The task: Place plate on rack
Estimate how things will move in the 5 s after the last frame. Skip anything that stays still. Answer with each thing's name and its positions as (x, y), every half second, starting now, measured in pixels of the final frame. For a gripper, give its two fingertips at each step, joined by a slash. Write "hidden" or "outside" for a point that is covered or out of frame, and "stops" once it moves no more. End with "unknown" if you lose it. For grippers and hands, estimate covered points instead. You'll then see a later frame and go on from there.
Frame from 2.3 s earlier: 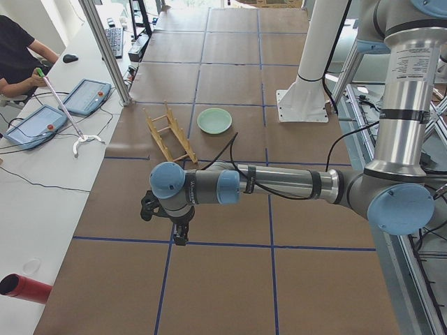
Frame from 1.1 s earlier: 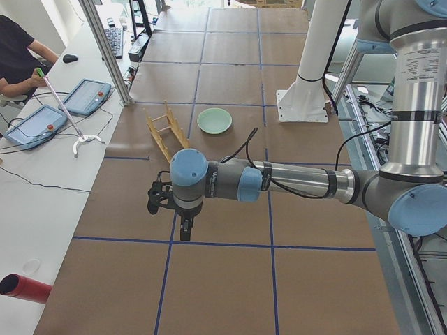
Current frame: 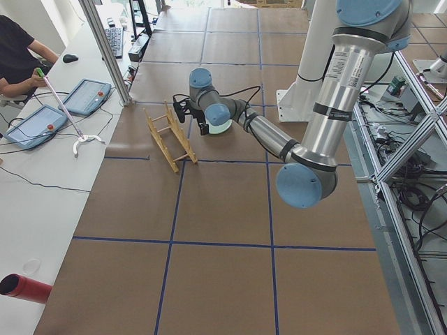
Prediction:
light green plate: (214, 121) (214, 121) (214, 121) (214, 121) (214, 121) (211, 115) (204, 103) (193, 92) (171, 81) (152, 87) (142, 92)
robot's left gripper: (202, 135)/(196, 119) (209, 113)/(204, 101) (209, 112)/(204, 101) (209, 114)/(204, 103) (208, 116)/(205, 108) (209, 115)/(208, 112) (201, 103)/(200, 102) (190, 73)/(190, 73) (166, 58)/(166, 57) (147, 66)/(146, 65) (139, 71)/(139, 70)

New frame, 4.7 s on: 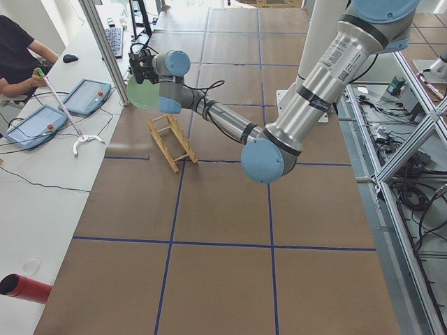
light green plate: (145, 91) (143, 93) (149, 97) (153, 101) (155, 106) (158, 109) stops
robot's left gripper: (143, 69)/(143, 68) (140, 71)/(140, 71) (145, 76)/(145, 75) (151, 81)/(150, 81) (152, 88)/(152, 88) (155, 92)/(155, 91) (156, 96)/(153, 86) (157, 103)/(153, 83) (158, 141)/(159, 121) (170, 217)/(181, 196) (202, 250)/(211, 225)

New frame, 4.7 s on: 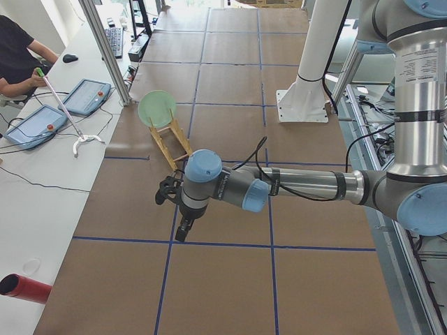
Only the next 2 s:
robot's left gripper: (182, 238)/(193, 215) (206, 249)/(213, 223) (201, 242)/(207, 216) stops

